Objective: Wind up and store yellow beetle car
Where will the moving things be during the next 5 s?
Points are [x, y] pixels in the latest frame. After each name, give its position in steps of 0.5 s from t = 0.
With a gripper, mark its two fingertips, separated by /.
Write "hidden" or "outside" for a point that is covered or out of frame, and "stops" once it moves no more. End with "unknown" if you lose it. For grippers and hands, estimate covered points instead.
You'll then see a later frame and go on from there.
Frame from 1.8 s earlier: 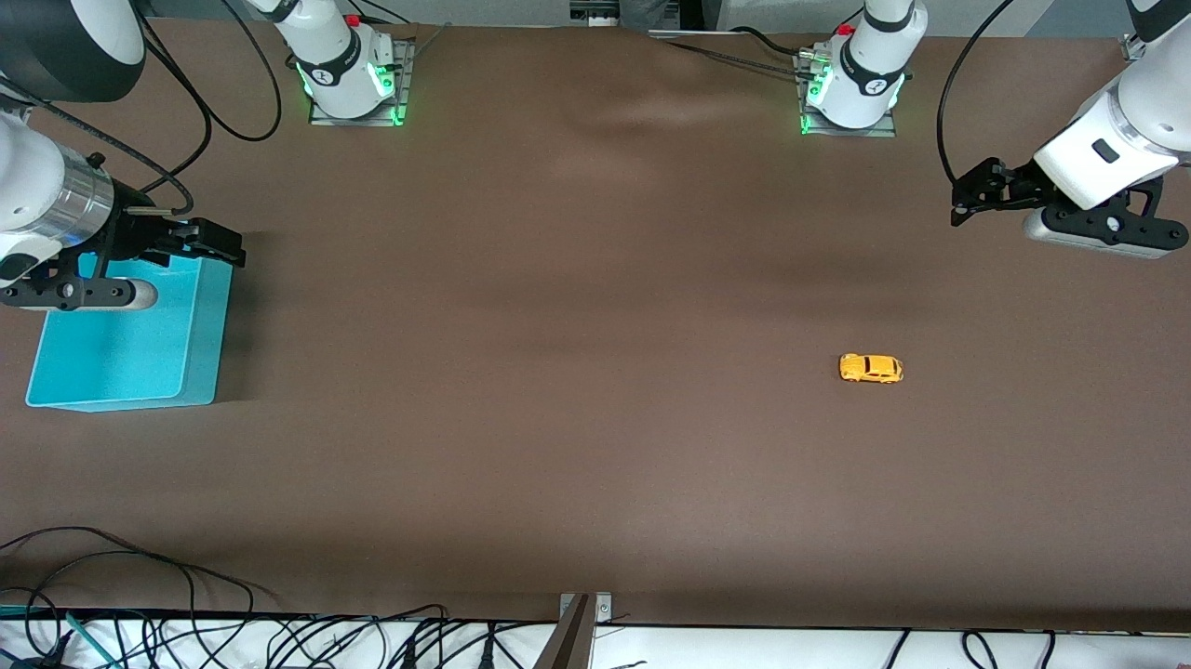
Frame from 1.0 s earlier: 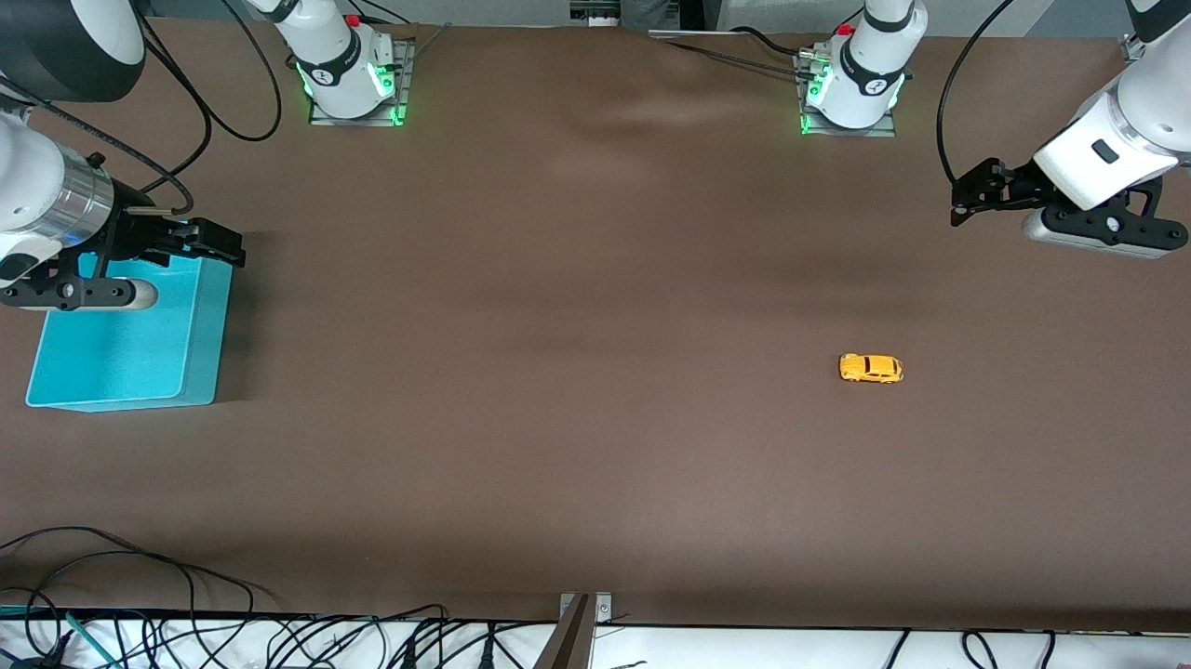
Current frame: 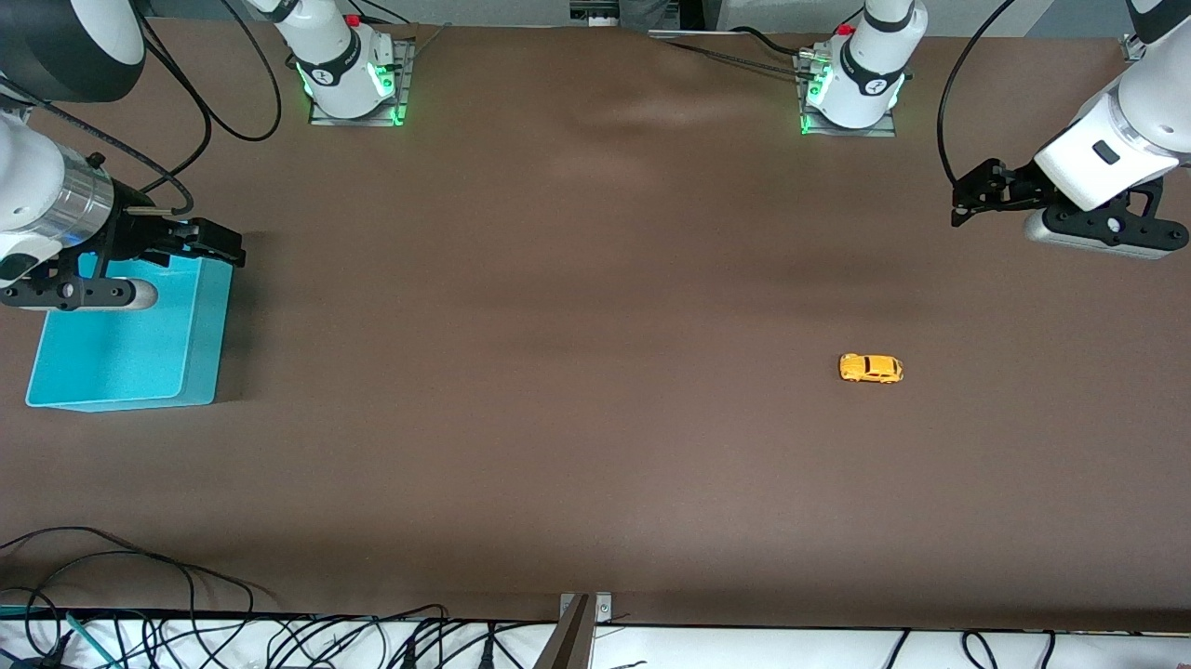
robot's left gripper: [957, 219]/[1030, 231] [957, 219]/[1030, 231] [957, 219]/[1030, 231] [957, 219]/[1030, 231] [957, 219]/[1030, 231] [957, 219]/[1029, 232] [947, 224]/[1018, 237] [924, 238]/[987, 267] [913, 277]/[956, 324] [902, 315]/[927, 367] [888, 332]/[898, 381]

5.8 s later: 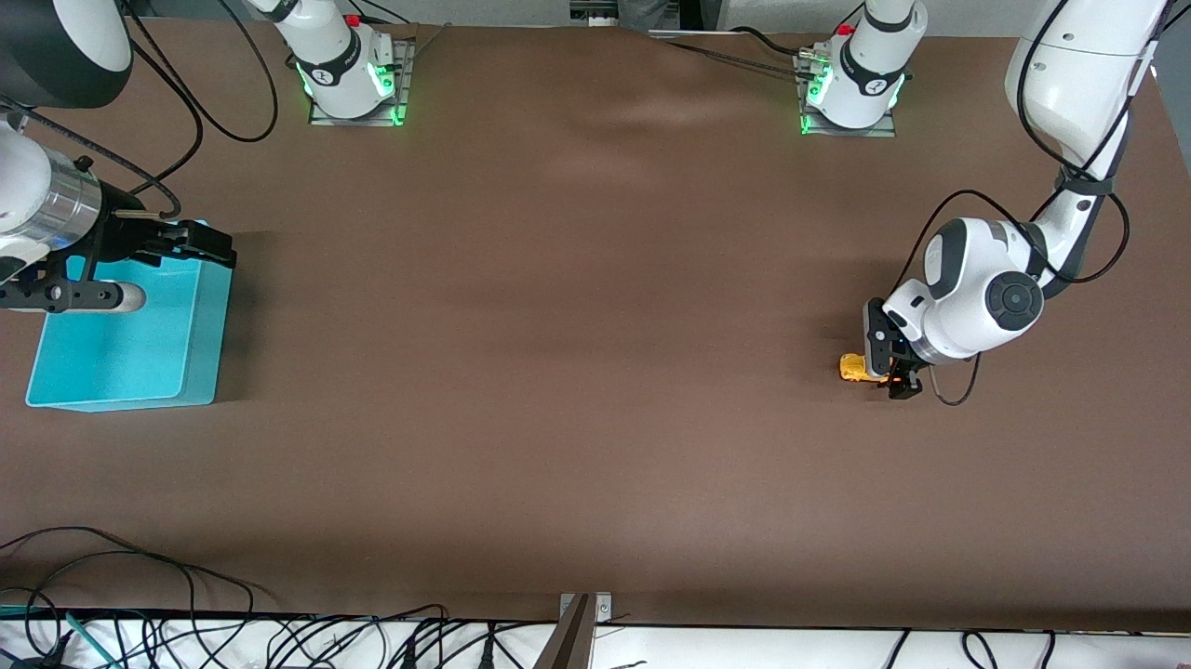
yellow beetle toy car: [871, 368] [870, 367] [869, 366] [900, 368] [948, 370] [968, 372] [958, 371] [767, 367] [576, 364] [340, 360] [254, 358]
robot's left gripper: [881, 338]/[885, 385] [875, 352]/[876, 377] [874, 355]/[876, 376] [894, 356]/[896, 377] [957, 360]/[959, 381] [977, 361]/[980, 383] [980, 359]/[983, 386] [996, 352]/[1000, 400] [1008, 332]/[1014, 386] [1004, 311]/[1014, 369] [1005, 291]/[1027, 349]

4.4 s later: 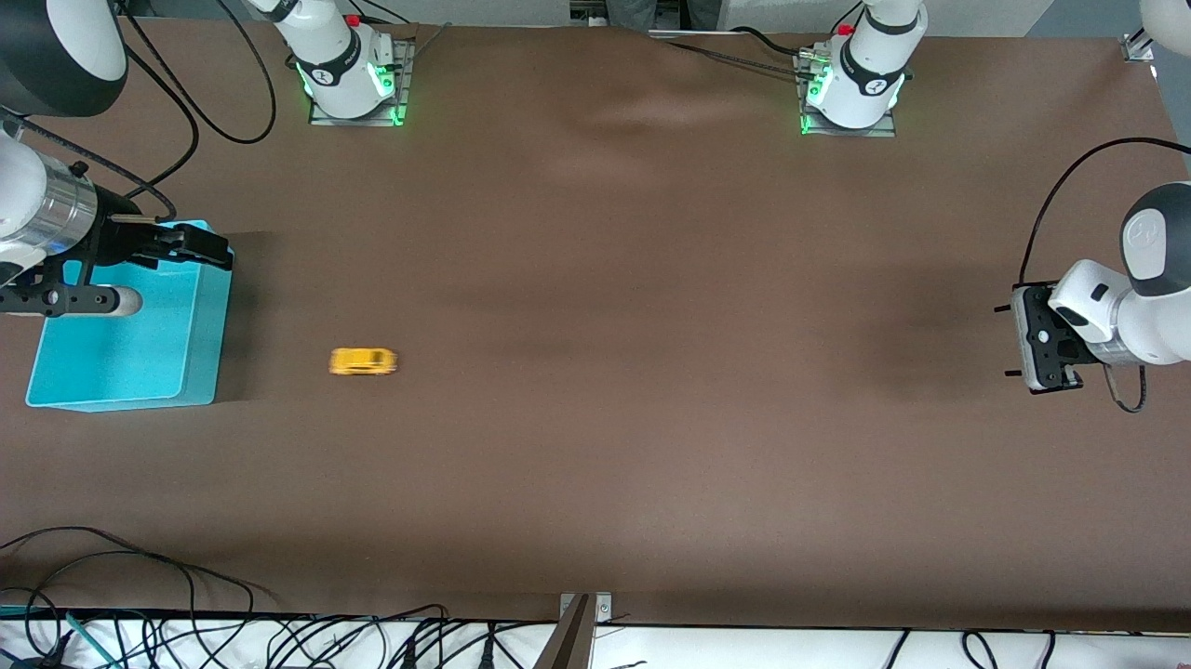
yellow beetle toy car: [363, 361] [253, 358] [259, 357] [259, 357] [259, 357] [259, 357] [259, 357] [258, 357] [255, 356] [240, 348] [188, 335]
robot's left gripper: [1002, 312]/[1012, 370] [1006, 294]/[1026, 352] [990, 260]/[1033, 313] [963, 230]/[1024, 269] [962, 261]/[1035, 285] [952, 243]/[1025, 254] [955, 234]/[1028, 243] stops
robot's right gripper: [158, 262]/[227, 262] [160, 254]/[227, 254] [170, 284]/[229, 249] [190, 337]/[219, 282] [208, 368]/[222, 315] [236, 374]/[246, 325] [248, 371]/[258, 327] [252, 365]/[258, 336] [250, 364]/[254, 344] [239, 359]/[244, 337] [168, 340]/[174, 316]

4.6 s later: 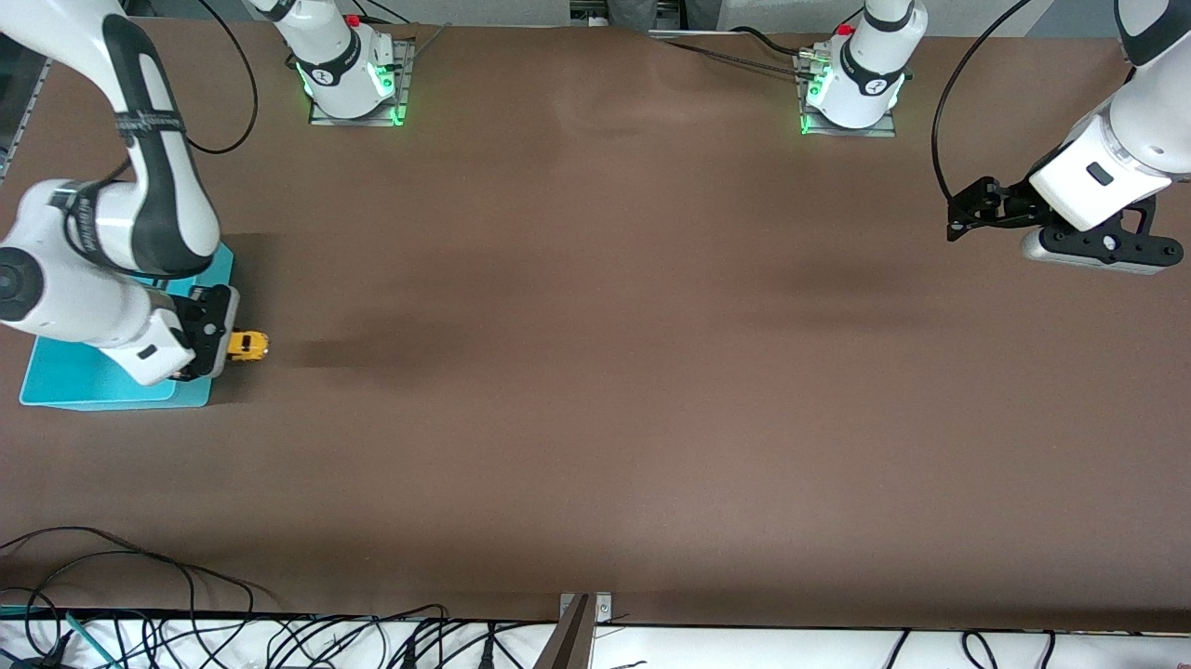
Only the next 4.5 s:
yellow beetle toy car: [236, 346] [169, 331] [123, 320] [144, 321] [151, 314] stops
robot's right gripper: [224, 354]/[230, 331] [138, 334]/[145, 310] [111, 334]/[118, 311] [133, 327]/[139, 307] [142, 322]/[149, 302] [147, 324]/[153, 304] [135, 339]/[149, 296] [101, 351]/[123, 299] [68, 331]/[116, 277] [83, 305]/[152, 273]

